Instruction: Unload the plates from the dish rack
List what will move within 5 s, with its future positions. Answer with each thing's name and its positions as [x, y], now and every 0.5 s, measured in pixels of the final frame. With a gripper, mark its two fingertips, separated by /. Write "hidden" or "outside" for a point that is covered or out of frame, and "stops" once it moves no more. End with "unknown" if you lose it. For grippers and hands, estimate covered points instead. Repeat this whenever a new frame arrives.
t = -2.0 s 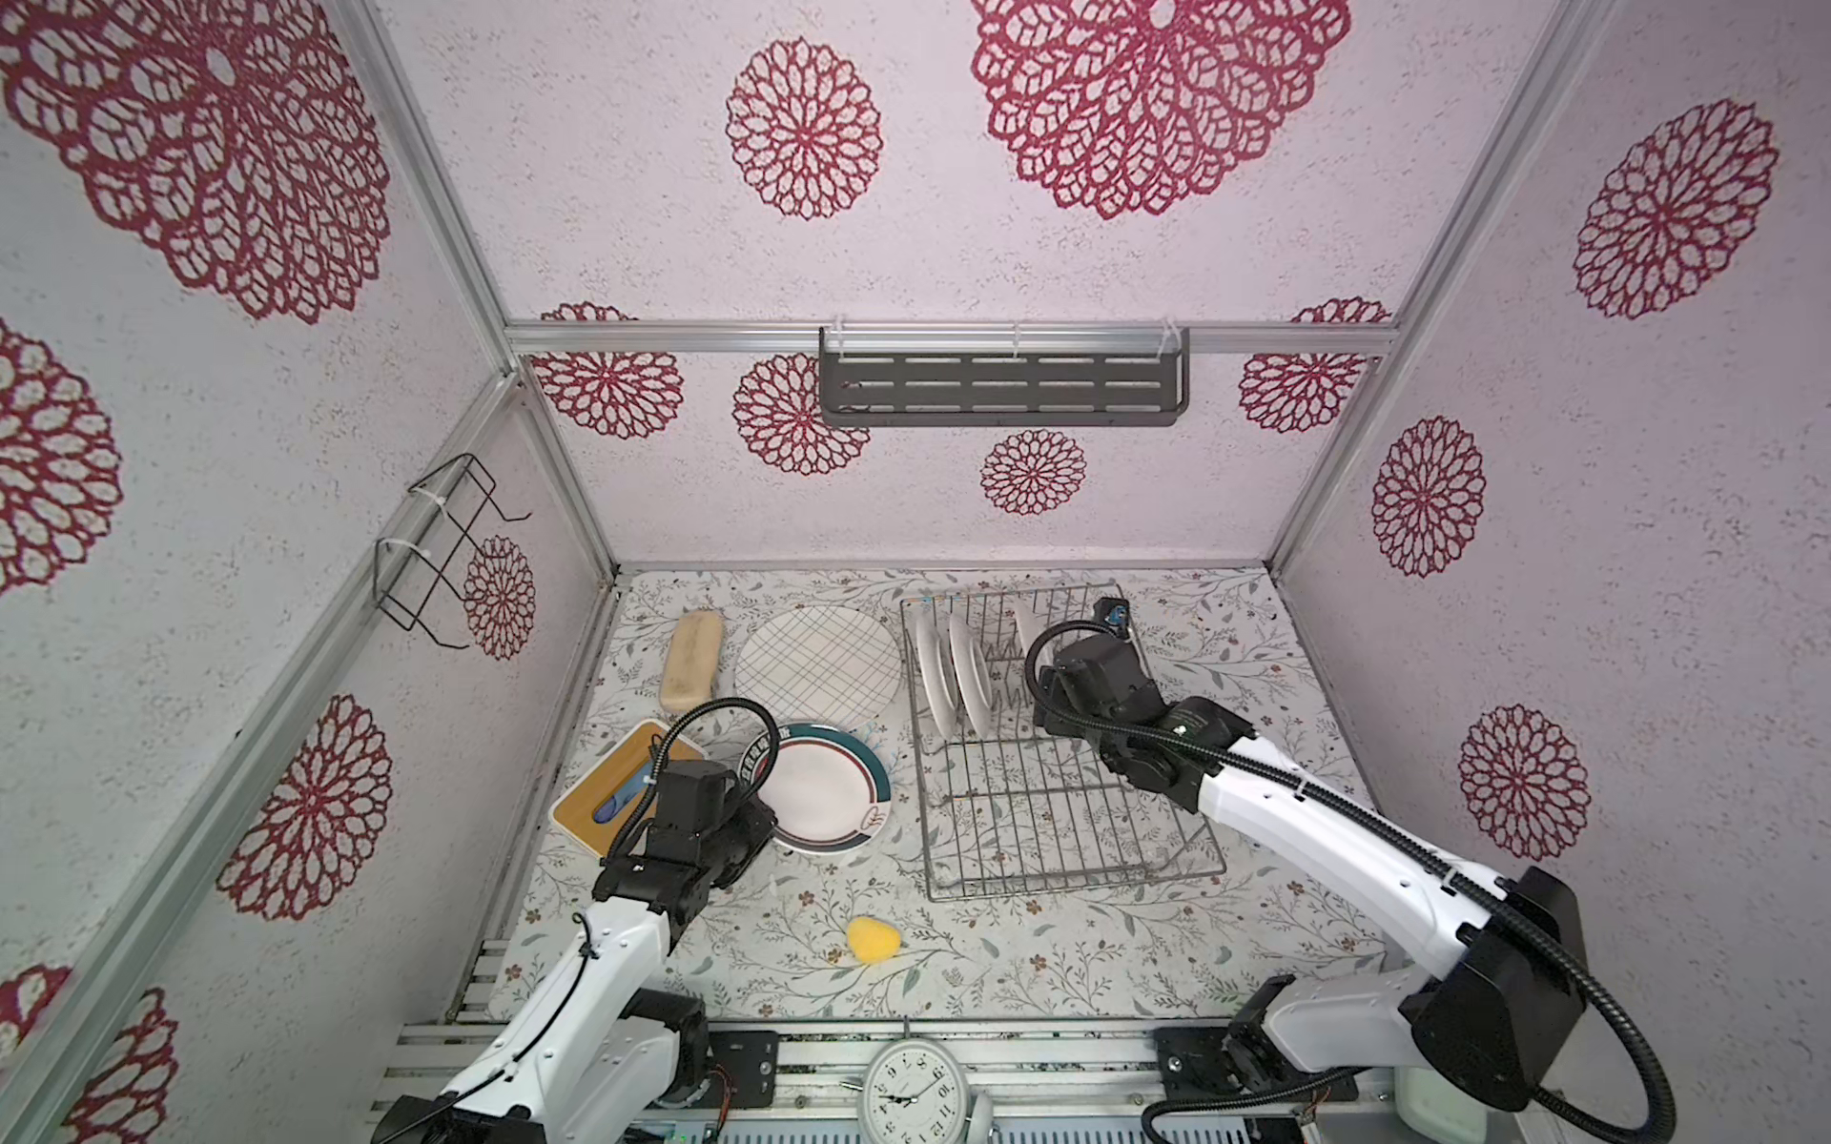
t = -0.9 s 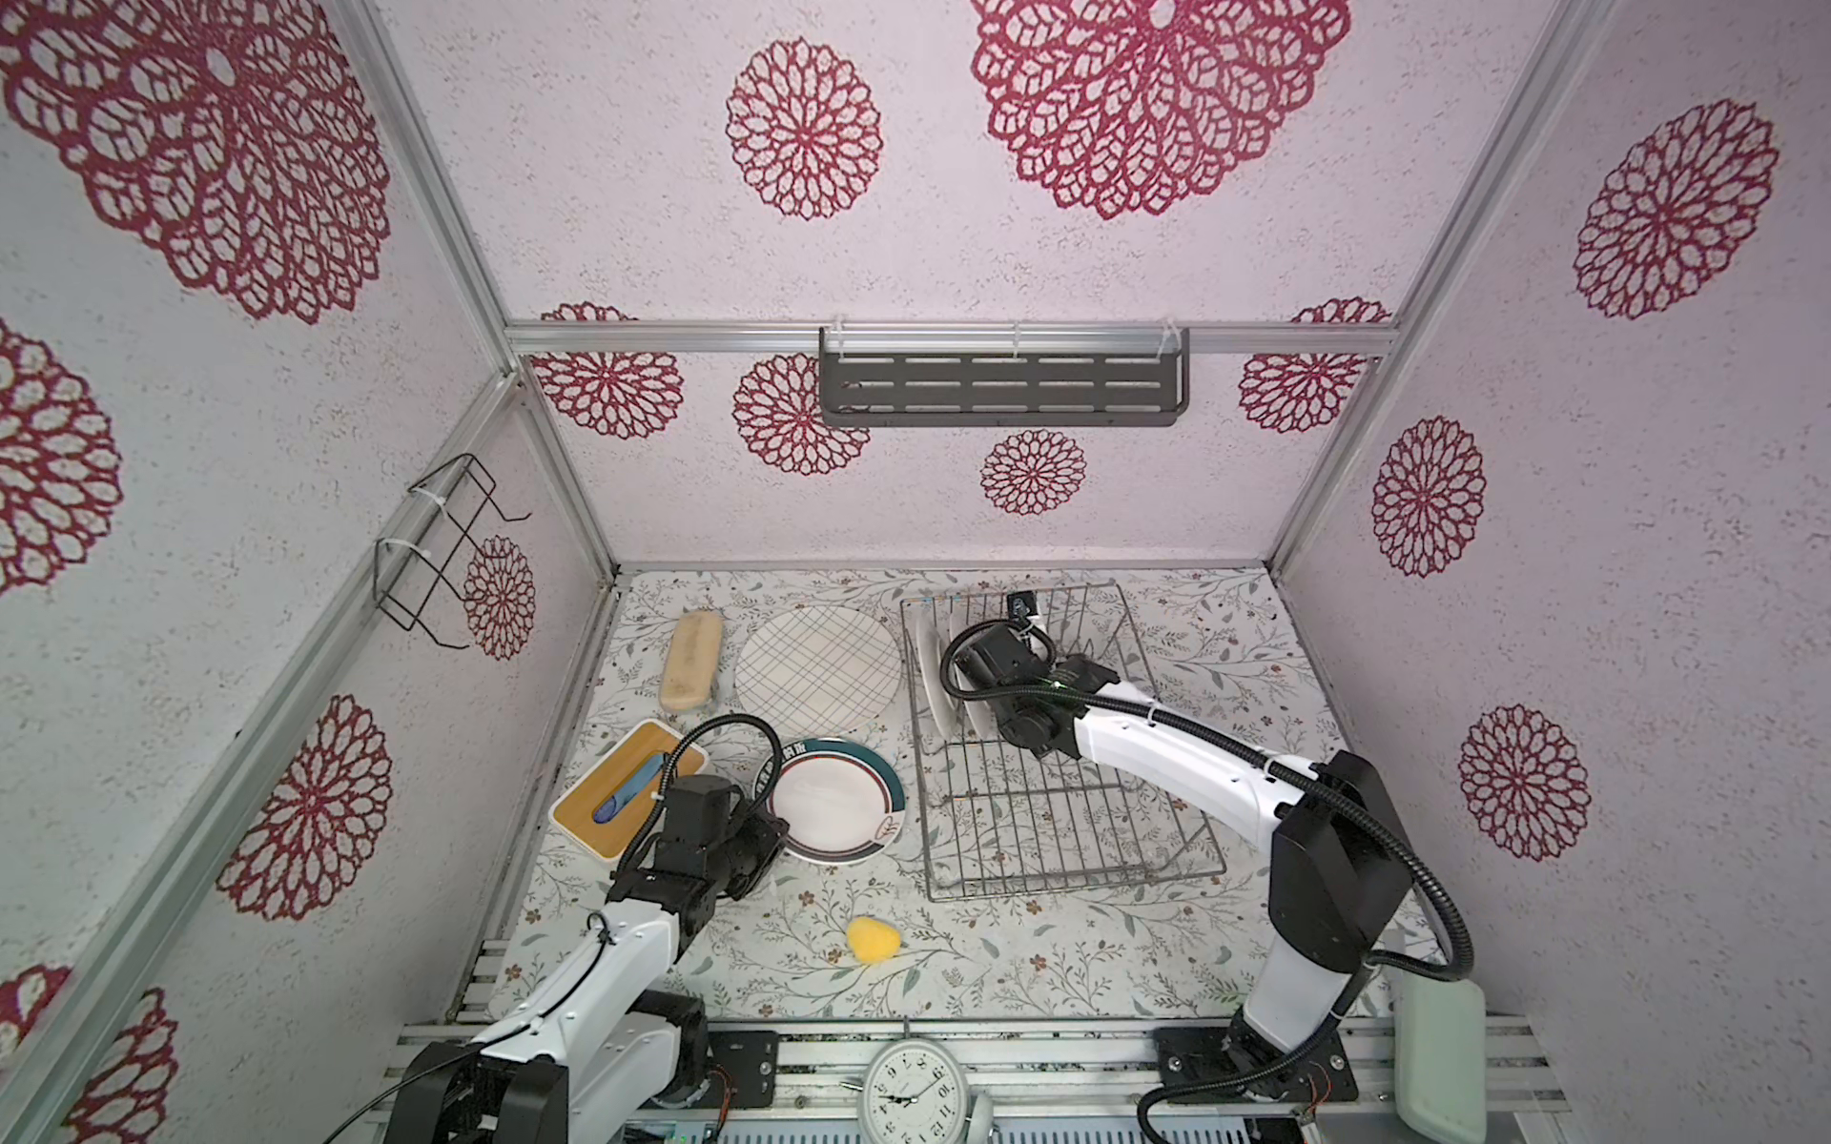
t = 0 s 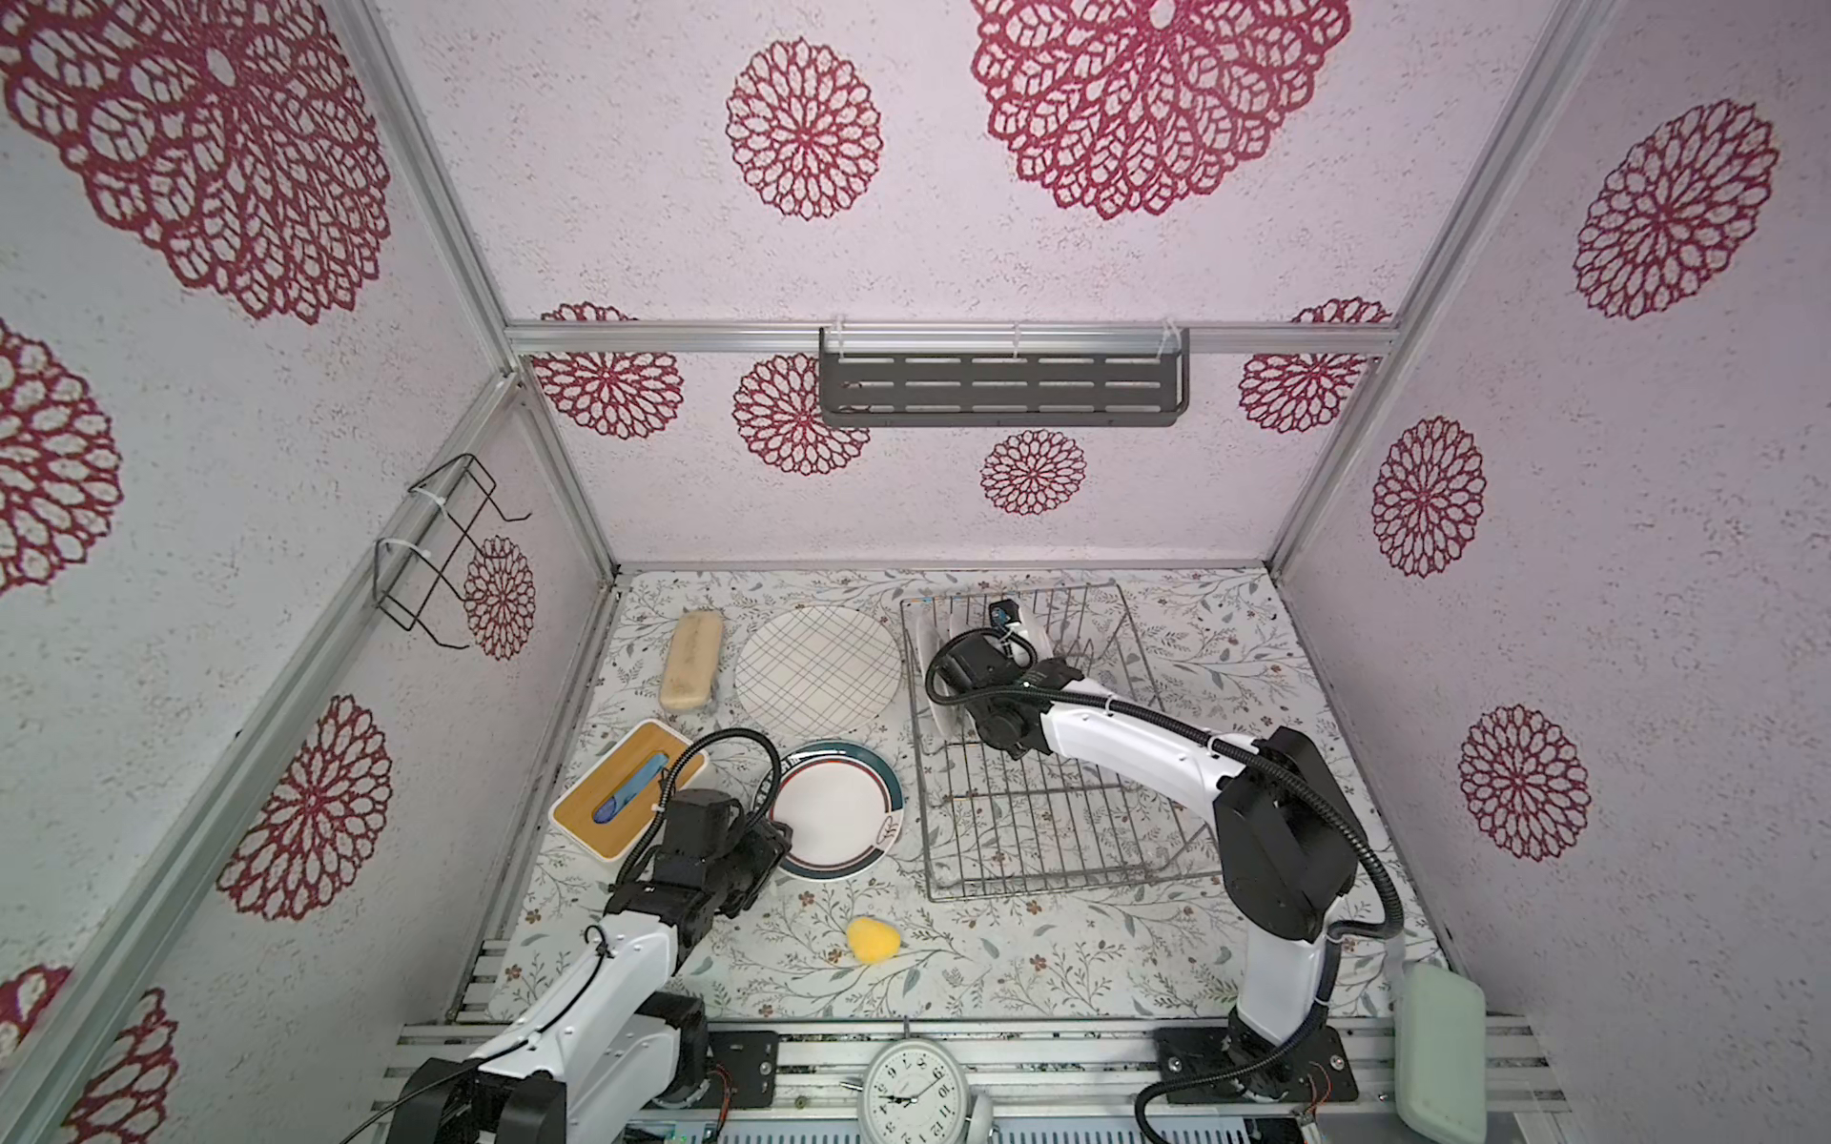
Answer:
white plate with green and red rim: hidden hidden hidden hidden [1024, 658] [1027, 649] [1033, 633] [1055, 587] [1056, 607] [1001, 652] [961, 663]
robot's left gripper: [768, 863]/[789, 830] [755, 858]/[784, 816] [751, 828]/[781, 786] [754, 806]/[784, 765] [762, 800]/[792, 760] [766, 796]/[796, 757] [772, 780]/[803, 741] [789, 743]/[819, 706] [824, 707]/[854, 673] [854, 696]/[883, 665] [871, 683]/[889, 663]
robot's right gripper: [1021, 681]/[1063, 672] [1027, 677]/[1059, 670] [1035, 678]/[1057, 672] [1042, 677]/[1055, 673] [1052, 666]/[1058, 665] [1052, 663]/[1057, 662] [1057, 646]/[1063, 645] [1091, 615]/[1098, 615] [1105, 637]/[1111, 638] [1047, 683]/[1052, 685] [1011, 687]/[1015, 689]

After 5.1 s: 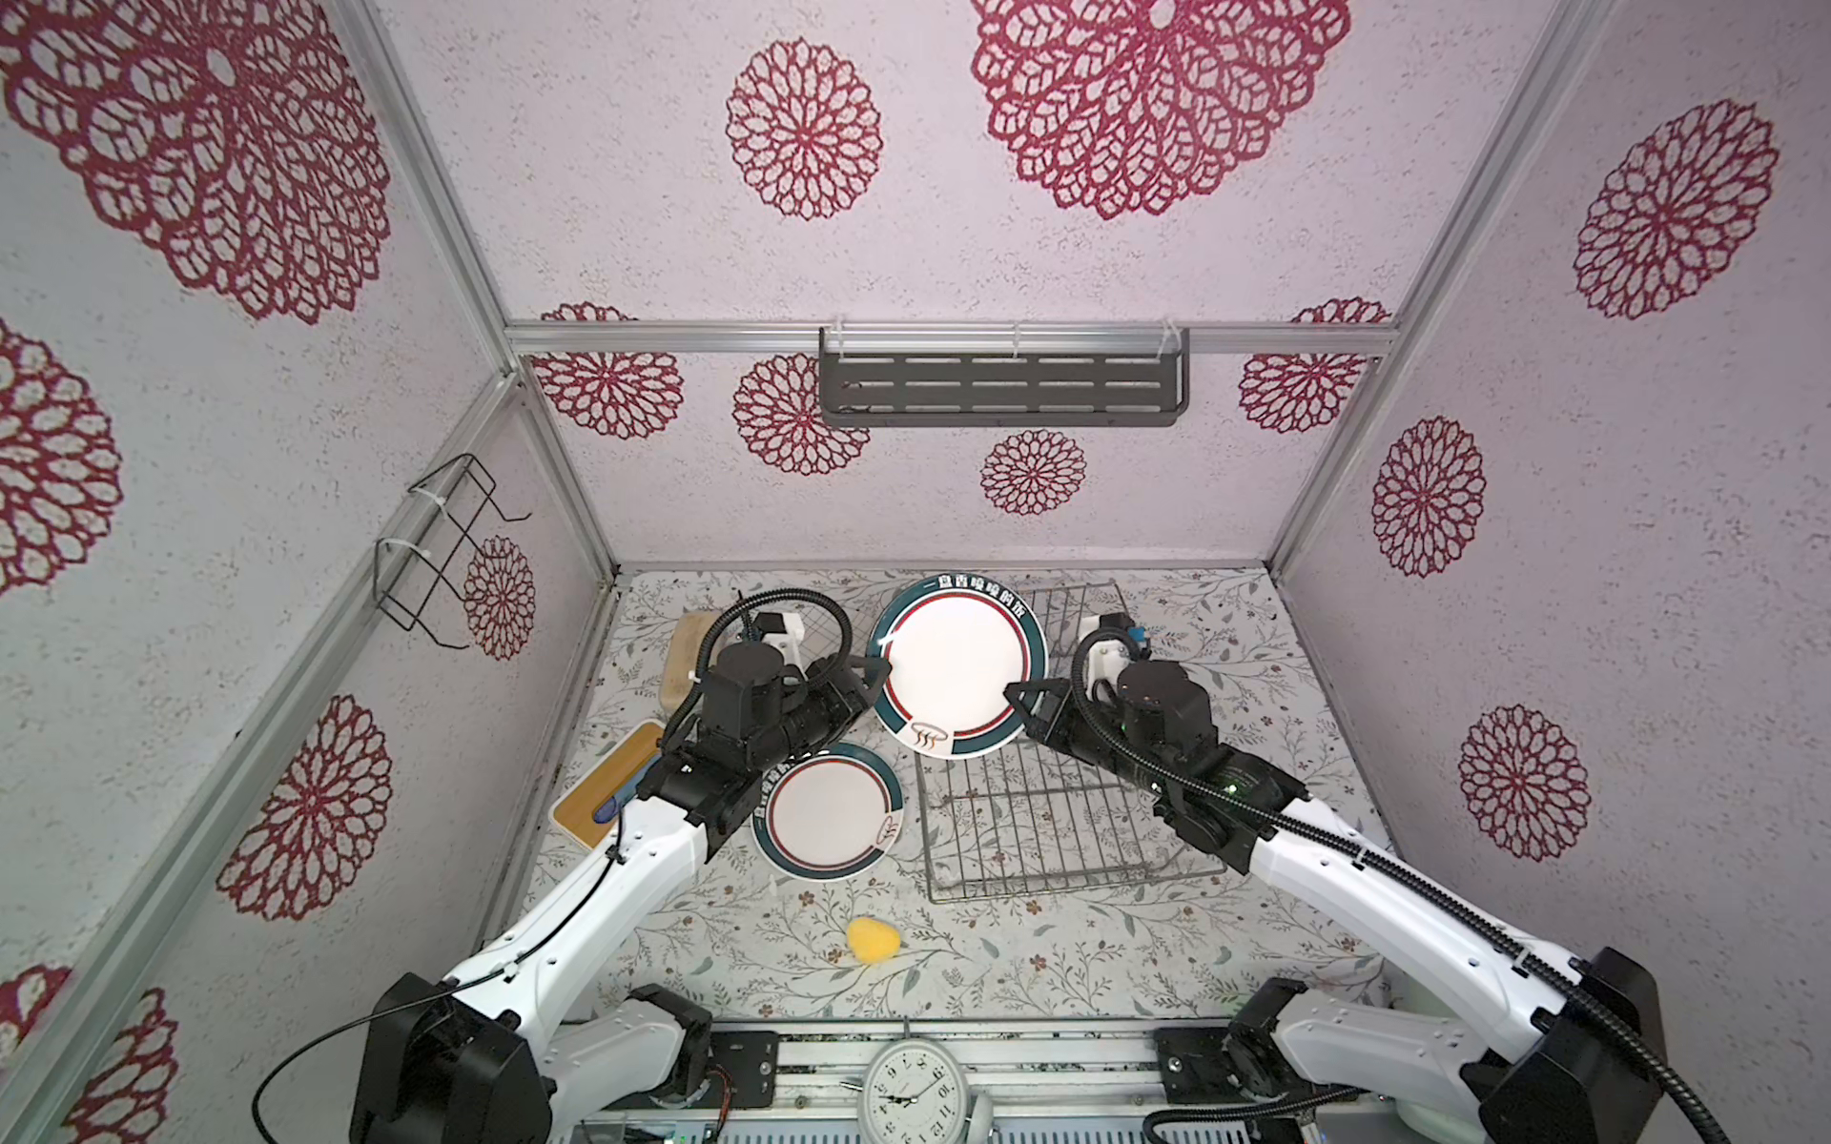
white plate with green and red rim: [956, 664] [950, 661] [888, 676] [820, 712] [815, 770] [817, 802] stops
robot's left gripper: [873, 682]/[889, 664] [881, 672]/[886, 667] [863, 685]/[865, 682] [749, 745]/[751, 741] [750, 816]/[753, 813] [762, 823]/[765, 819] [767, 827]/[769, 823] [762, 837]/[773, 822] [750, 848]/[775, 813] [747, 833]/[776, 794] [742, 815]/[772, 777]
robot's right gripper: [1008, 689]/[1011, 691] [1000, 686]/[1003, 688] [995, 668]/[1016, 685] [1016, 676]/[1049, 693] [1011, 683]/[1051, 697] [990, 683]/[1039, 689] [975, 691]/[1030, 689] [974, 683]/[1031, 677] [959, 683]/[1014, 672] [955, 688]/[1004, 676] [973, 680]/[1003, 672]

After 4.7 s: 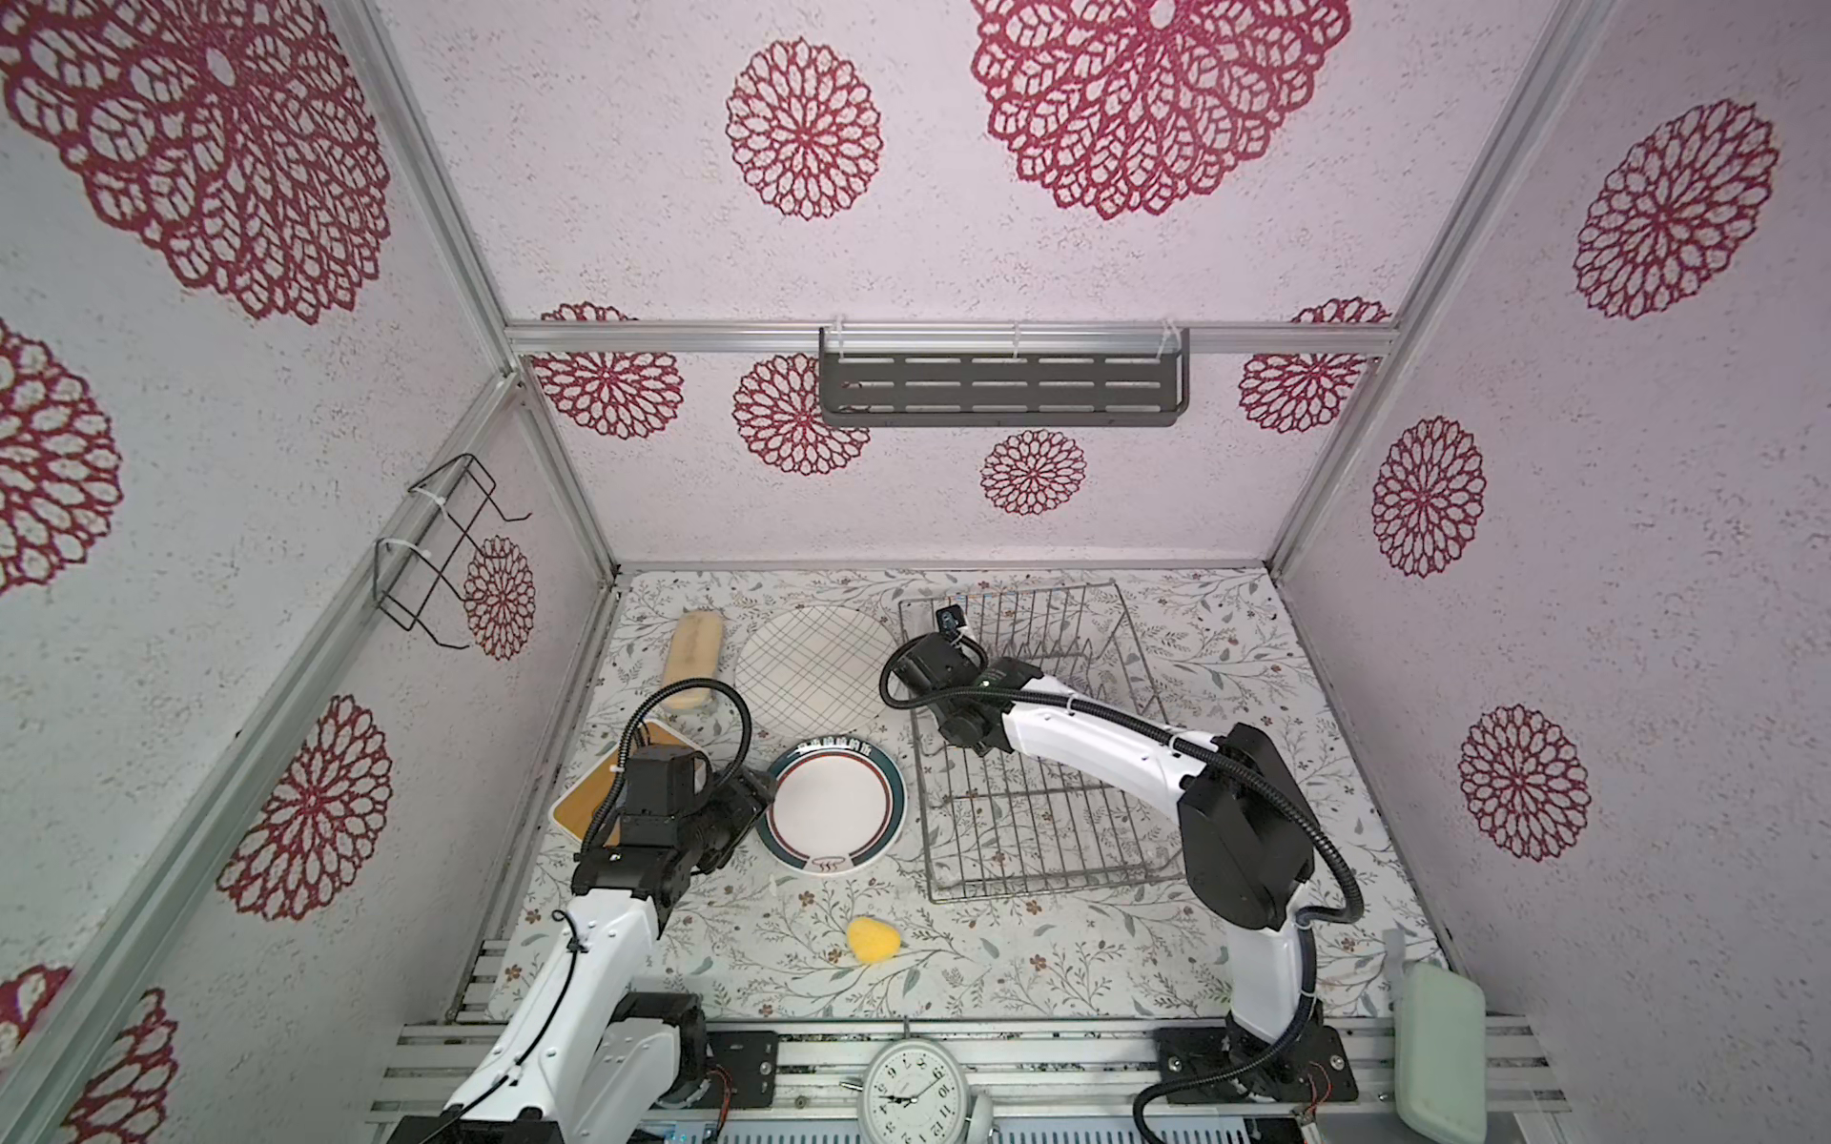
white plate with lettered green rim: hidden hidden hidden hidden [970, 669] [972, 661] [980, 639] [983, 639] [976, 653] [952, 657] [926, 660]
robot's left gripper: [744, 818]/[773, 780] [742, 816]/[772, 777] [742, 813]/[771, 775] [742, 813]/[771, 774] [742, 813]/[771, 774] [742, 804]/[771, 766] [752, 793]/[781, 756] [790, 730]/[818, 697] [838, 703]/[867, 673] [857, 696]/[884, 668] [867, 680]/[878, 667]
robot's right gripper: [963, 691]/[1004, 680] [974, 676]/[1000, 670] [980, 681]/[995, 677] [984, 677]/[991, 676] [987, 678]/[993, 677] [989, 675]/[994, 673] [995, 650]/[1001, 649] [1033, 642]/[1039, 642] [1020, 679]/[1026, 680] [990, 684]/[994, 685] [969, 685]/[972, 688]

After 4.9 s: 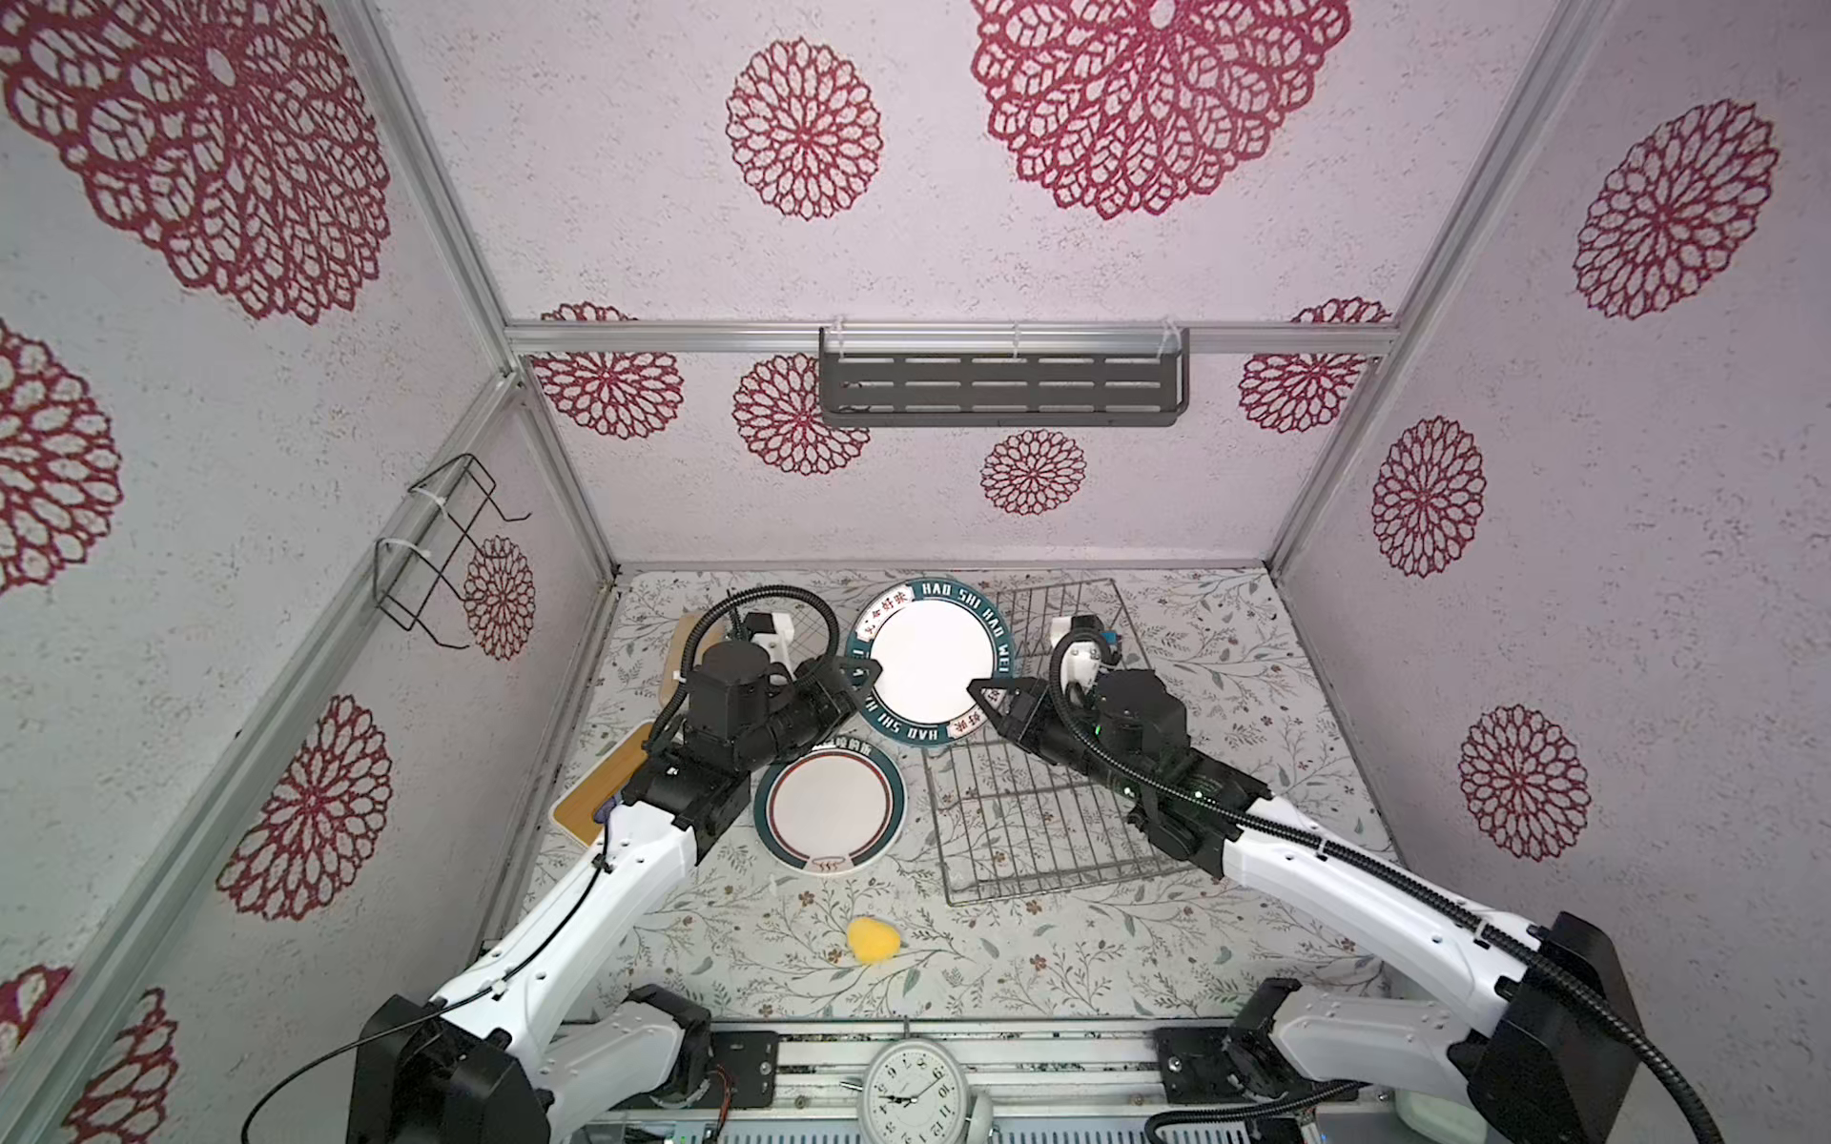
white plate with lettered green rim: [933, 661] [901, 659] [870, 658] [822, 741] [818, 788] [822, 796] stops
robot's left gripper: [865, 683]/[880, 666] [871, 664]/[873, 661] [814, 672]/[816, 669] [756, 765]/[759, 761] [765, 798]/[768, 794] [778, 801]/[781, 797] [778, 809]/[782, 803] [767, 822]/[783, 802] [757, 827]/[785, 795] [756, 826]/[792, 789] [747, 816]/[785, 778]
robot's right gripper: [971, 685]/[974, 687] [969, 676]/[975, 684] [980, 672]/[999, 691] [984, 685]/[1012, 704] [981, 691]/[1015, 710] [990, 691]/[1030, 709] [976, 694]/[1020, 709] [970, 688]/[1018, 701] [945, 685]/[1002, 688] [930, 683]/[990, 678] [920, 676]/[967, 668]

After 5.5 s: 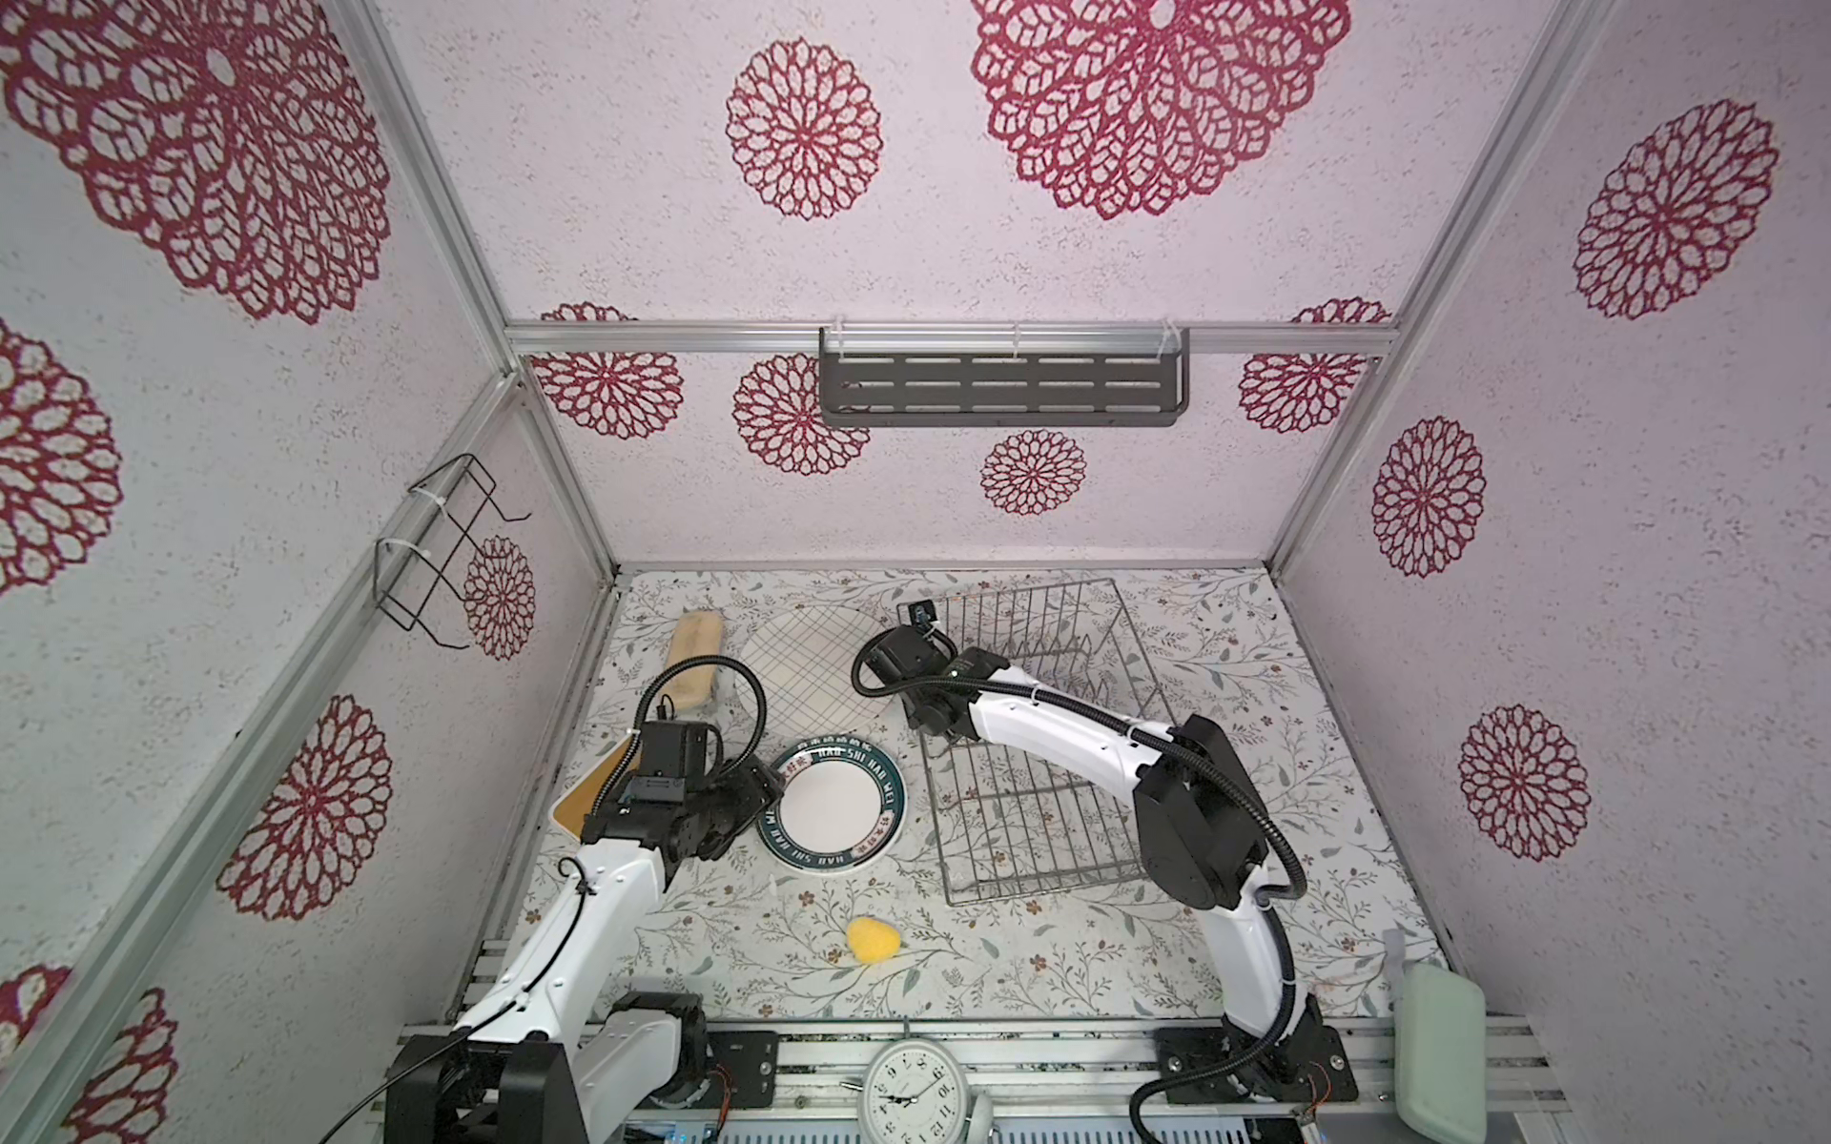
robot's left gripper: [745, 817]/[784, 780] [744, 817]/[783, 780] [744, 817]/[783, 780] [744, 817]/[783, 779] [745, 817]/[783, 779] [744, 809]/[783, 772] [743, 781]/[779, 744] [776, 725]/[806, 690] [820, 711]/[843, 677] [850, 706]/[867, 679] [859, 685]/[860, 683]
robot's right gripper: [933, 687]/[963, 680] [938, 686]/[958, 681] [938, 682]/[953, 678] [948, 678]/[956, 676] [948, 678]/[955, 676] [949, 667]/[956, 665] [967, 635]/[975, 633] [994, 658]/[1002, 659] [952, 693]/[958, 695] [933, 674]/[937, 677] [934, 682]/[937, 686]

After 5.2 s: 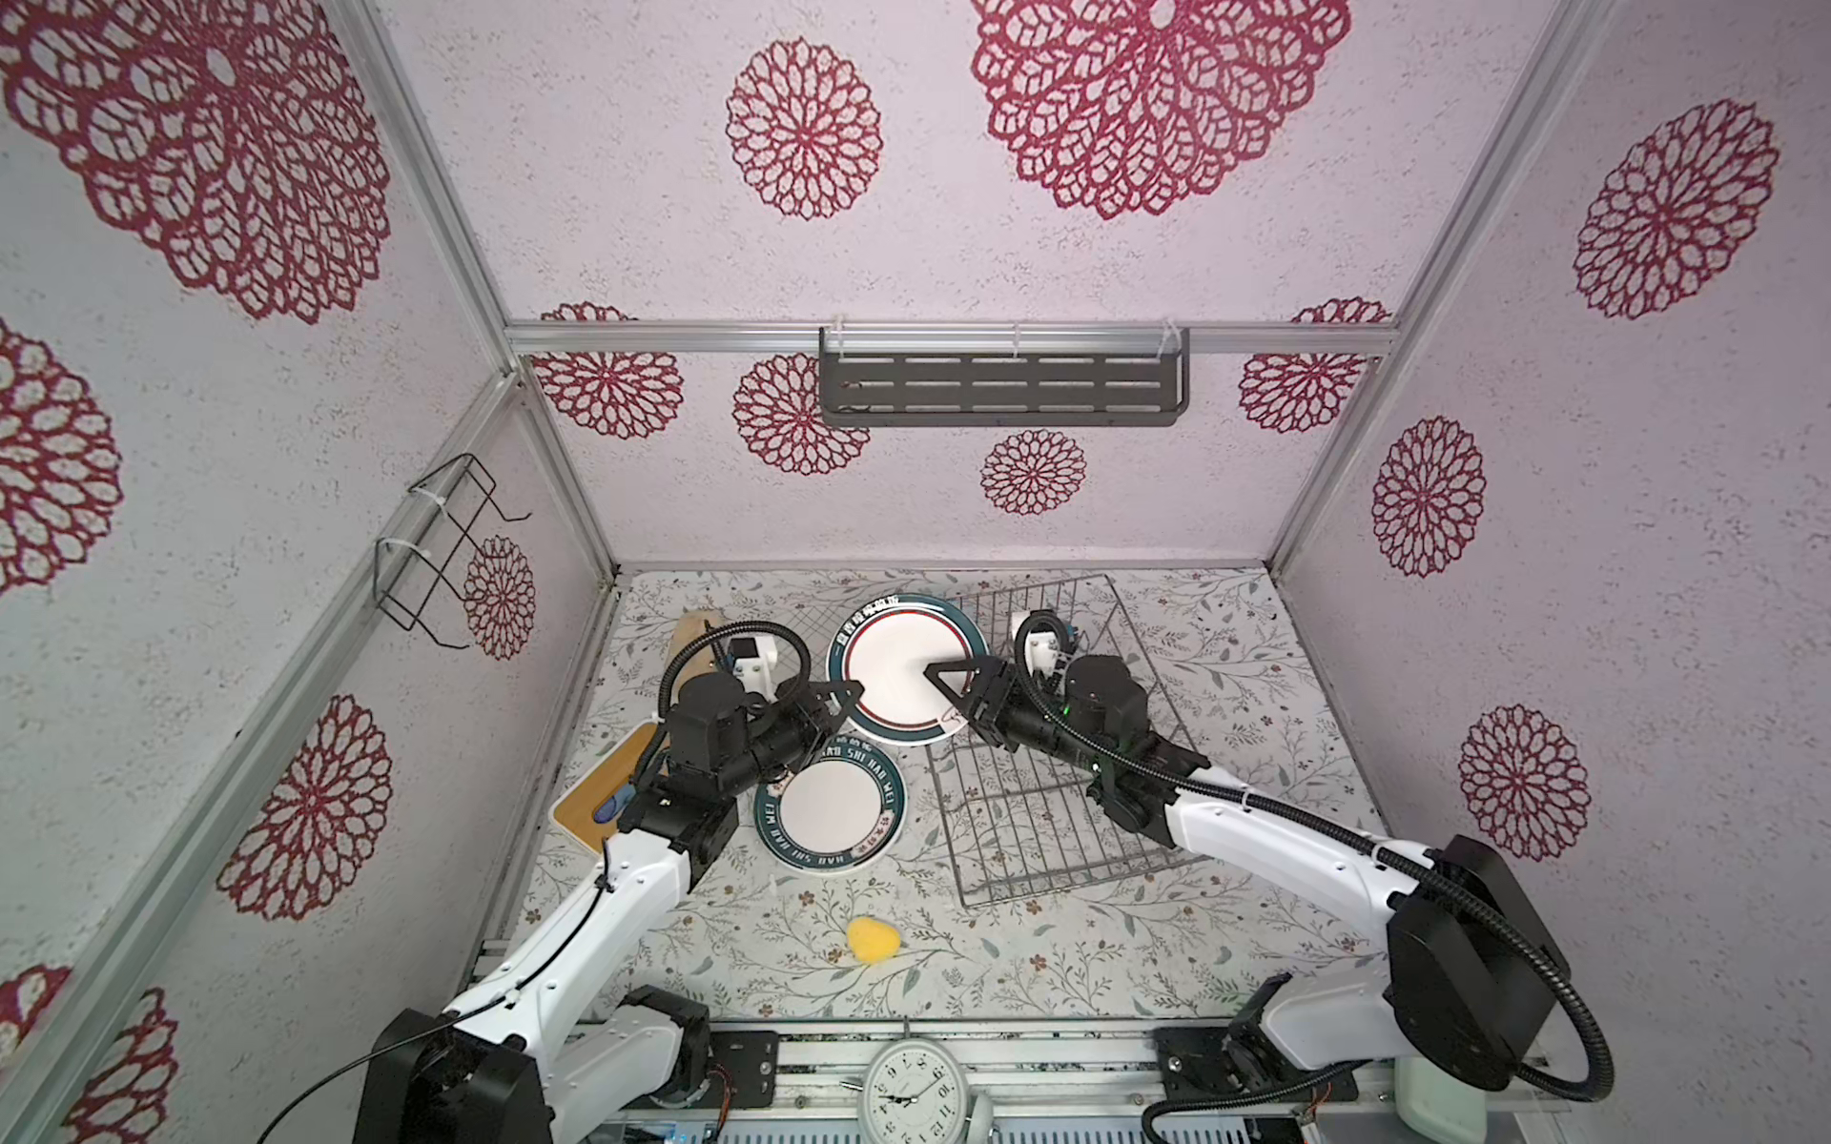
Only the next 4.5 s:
white plate with green and red rim: [907, 669] [879, 707] [852, 746] [824, 784] [824, 793] stops
robot's left gripper: [856, 689]/[858, 686] [814, 709]/[816, 706] [781, 773]/[783, 769] [783, 801]/[786, 797] [785, 811]/[788, 807] [777, 826]/[787, 812] [757, 825]/[785, 794] [752, 822]/[790, 786] [738, 813]/[792, 769] [675, 741]/[745, 712]
robot's right gripper: [928, 669]/[943, 688] [961, 669]/[983, 696] [982, 688]/[1015, 711] [983, 697]/[1019, 719] [975, 694]/[1015, 718] [975, 695]/[1016, 719] [975, 701]/[1021, 726] [978, 700]/[1028, 723] [1004, 697]/[1061, 714] [1096, 695]/[1164, 707]

